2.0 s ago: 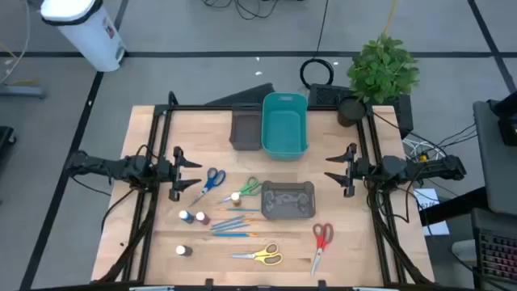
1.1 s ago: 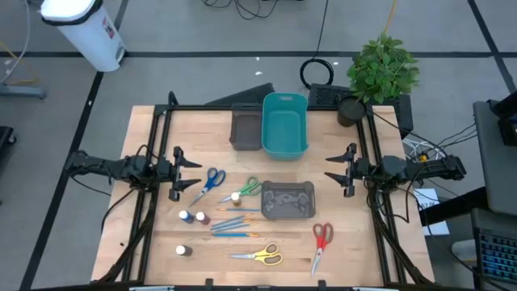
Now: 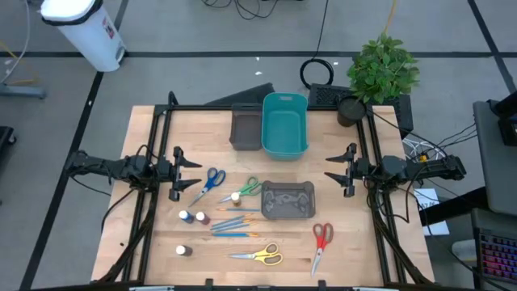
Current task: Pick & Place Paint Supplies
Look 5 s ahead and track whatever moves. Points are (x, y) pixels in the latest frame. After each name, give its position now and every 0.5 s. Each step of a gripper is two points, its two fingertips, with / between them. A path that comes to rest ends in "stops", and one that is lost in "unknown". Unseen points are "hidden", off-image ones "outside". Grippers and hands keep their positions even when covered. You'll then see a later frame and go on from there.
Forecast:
robot's left gripper: (203, 167)/(202, 181) (203, 167)/(202, 181) (203, 167)/(202, 181) (203, 167)/(202, 181) (203, 167)/(202, 181) (203, 167)/(202, 181) (201, 165)/(199, 178) (198, 148)/(202, 156) (212, 165)/(220, 174) (212, 169)/(220, 177) (213, 172)/(220, 179)

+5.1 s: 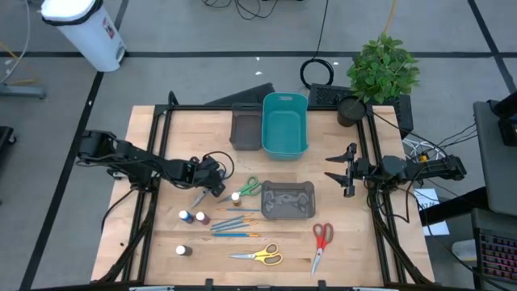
blue-handled scissors: (210, 183) (209, 184) (213, 176) (220, 149) (225, 113) (234, 111) (242, 111) (245, 115) (247, 119) (249, 121) (250, 124)
robot's left gripper: (213, 172)/(220, 179) (215, 175)/(218, 177) (221, 166)/(223, 169) (225, 140)/(228, 143) (227, 100)/(231, 102) (240, 96)/(244, 97) (245, 104)/(249, 105) (245, 108)/(249, 109) (248, 110)/(252, 112) (248, 111)/(255, 114) (249, 107)/(257, 113)

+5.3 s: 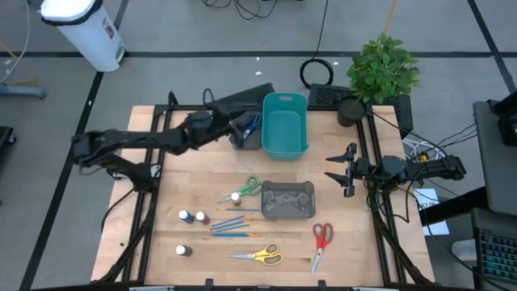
robot's left gripper: (246, 111)/(253, 119) (241, 137)/(244, 149) (248, 173)/(248, 184) (228, 188)/(228, 199) (224, 188)/(224, 198) (222, 187)/(222, 197) (230, 190)/(229, 201) (236, 194)/(234, 206) (241, 198)/(238, 209) (242, 197)/(240, 206) (243, 197)/(241, 203)

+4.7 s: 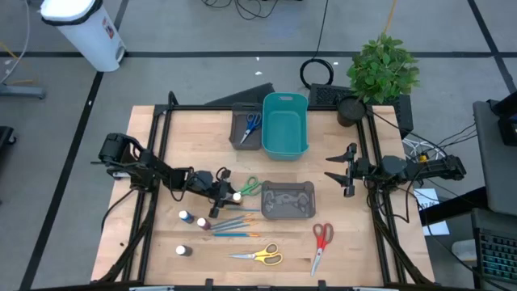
orange paint bottle: (238, 200) (238, 192) (238, 176) (240, 162) (243, 154) (242, 142) (244, 141) (245, 142) (246, 143) (246, 142) (242, 145)
robot's left gripper: (242, 198)/(240, 204) (243, 194)/(242, 200) (243, 172)/(243, 178) (243, 160)/(244, 165) (248, 152)/(250, 158) (245, 141)/(247, 146) (248, 138)/(250, 144) (248, 141)/(250, 146) stops
robot's right gripper: (324, 174)/(325, 162) (324, 174)/(325, 162) (324, 174)/(325, 162) (324, 174)/(325, 162) (326, 170)/(327, 158) (323, 154)/(326, 141) (271, 145)/(278, 130) (243, 145)/(249, 131) (244, 143)/(249, 131) (245, 139)/(248, 133) (245, 137)/(245, 137)

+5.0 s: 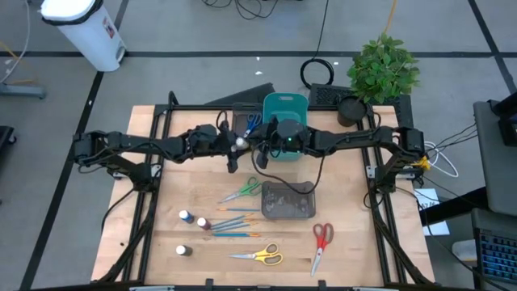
orange paint bottle: (242, 145) (240, 156) (239, 162) (240, 164) (242, 165) (245, 163) (248, 168) (241, 167) (241, 170) stops
robot's left gripper: (250, 140)/(252, 149) (248, 155)/(248, 155) (237, 155)/(237, 163) (236, 161)/(236, 172) (233, 167)/(233, 172) (237, 163)/(237, 169) (242, 166)/(241, 173) (231, 164)/(231, 170) (237, 170)/(238, 176) (238, 174)/(238, 180) (238, 177)/(238, 183)
robot's right gripper: (245, 137)/(245, 137) (245, 140)/(246, 136) (245, 147)/(247, 140) (245, 147)/(247, 140) (245, 147)/(247, 140) (246, 163)/(247, 150) (248, 172)/(250, 158) (250, 173)/(251, 159) (246, 179)/(247, 165) (249, 179)/(249, 169) (247, 180)/(247, 175)

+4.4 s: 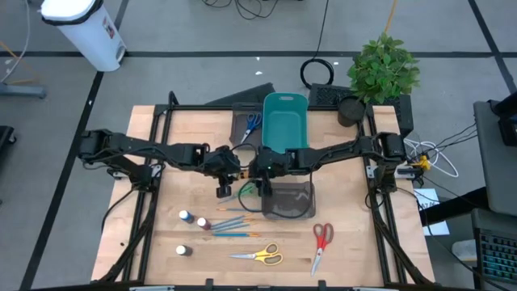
orange paint bottle: (242, 173) (244, 172) (245, 172) (252, 167) (274, 147) (279, 146) (279, 146) (272, 147) (264, 148) (256, 150) (257, 149)
robot's left gripper: (238, 173)/(238, 179) (238, 177)/(238, 183) (239, 168)/(239, 182) (232, 149)/(230, 170) (226, 132)/(229, 153) (248, 132)/(251, 153) (276, 136)/(278, 153) (285, 141)/(287, 156) (276, 137)/(277, 145) (263, 145)/(264, 152) (265, 146)/(266, 153)
robot's right gripper: (249, 180)/(250, 168) (247, 179)/(247, 174) (249, 179)/(250, 173) (256, 169)/(256, 164) (275, 150)/(276, 145) (276, 151)/(277, 145) (277, 150)/(278, 144) (276, 152)/(277, 146) (275, 155)/(277, 145) (267, 145)/(272, 132) (254, 150)/(258, 137)

